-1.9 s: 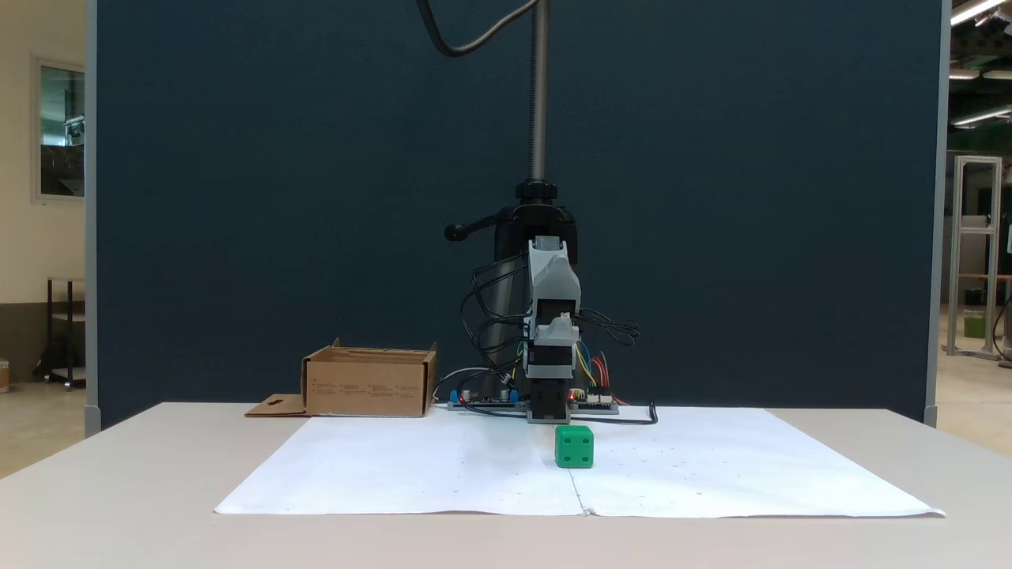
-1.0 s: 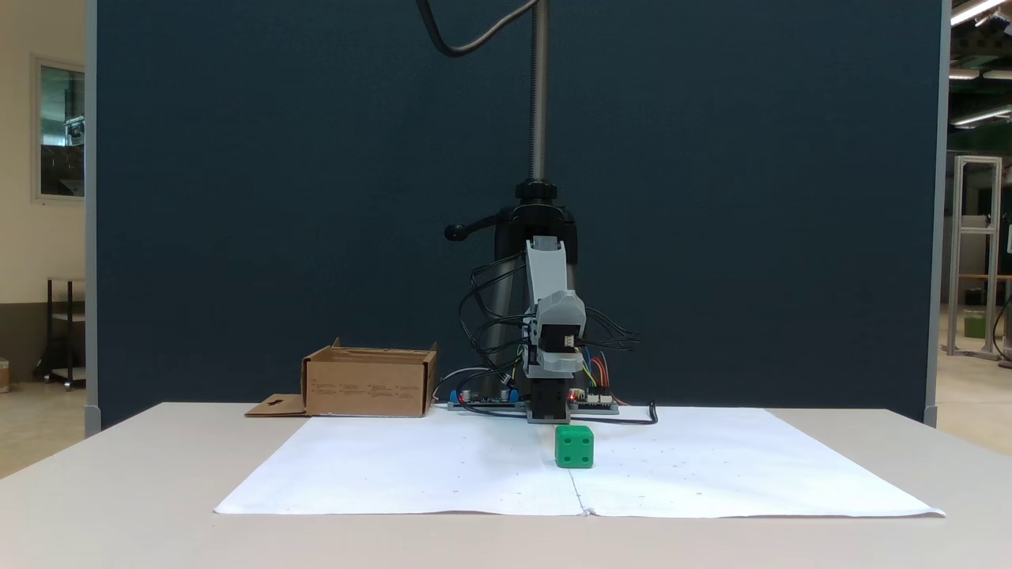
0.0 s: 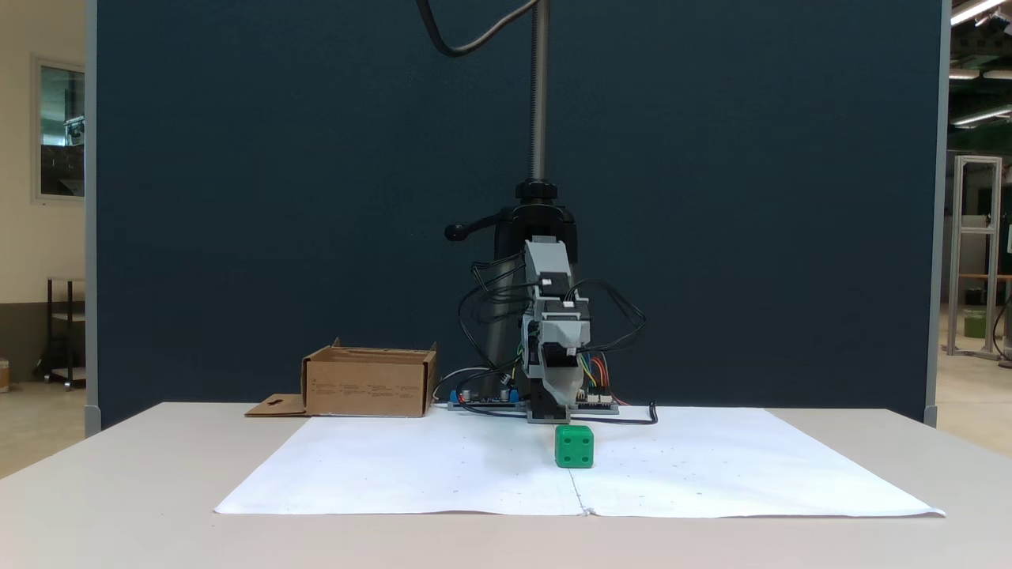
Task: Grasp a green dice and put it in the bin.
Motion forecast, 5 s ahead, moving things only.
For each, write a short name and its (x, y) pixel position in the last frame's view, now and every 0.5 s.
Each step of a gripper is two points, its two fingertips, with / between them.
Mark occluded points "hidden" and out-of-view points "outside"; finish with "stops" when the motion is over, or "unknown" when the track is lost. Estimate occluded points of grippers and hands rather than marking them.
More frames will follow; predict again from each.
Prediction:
green dice: (574, 446) (574, 446) (574, 446) (574, 446) (574, 446) (574, 446) (574, 446) (574, 446) (574, 446) (559, 425) (431, 334)
gripper: (577, 252)/(577, 307) (581, 242)/(577, 293) (593, 315)/(581, 349) (595, 379)/(581, 401) (596, 407)/(582, 423) (599, 442)/(583, 451) (602, 449)/(585, 459) (609, 455)/(589, 464) (606, 459)/(591, 467) (590, 459)/(582, 465) (391, 234)/(394, 262)

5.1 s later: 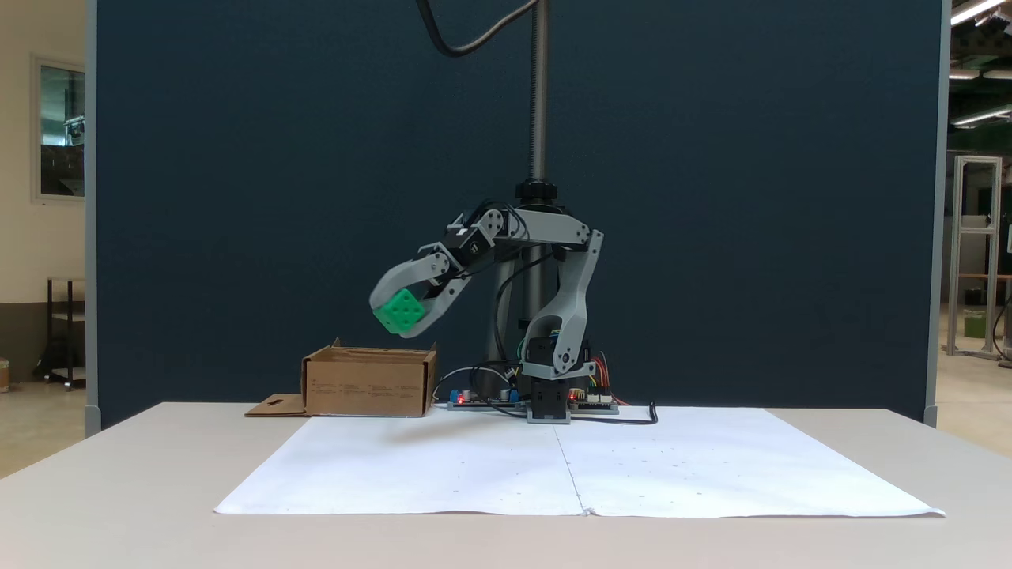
green dice: (400, 313) (388, 333) (378, 349) hidden hidden hidden hidden hidden hidden hidden hidden
gripper: (352, 229)/(357, 256) (330, 245)/(336, 265) (328, 301)/(333, 318) (316, 283)/(325, 311) (287, 198)/(293, 236) (378, 126)/(377, 180) (551, 169)/(550, 228) (561, 271)/(559, 325) (561, 312)/(561, 363) (561, 271)/(561, 323) (567, 242)/(570, 290)

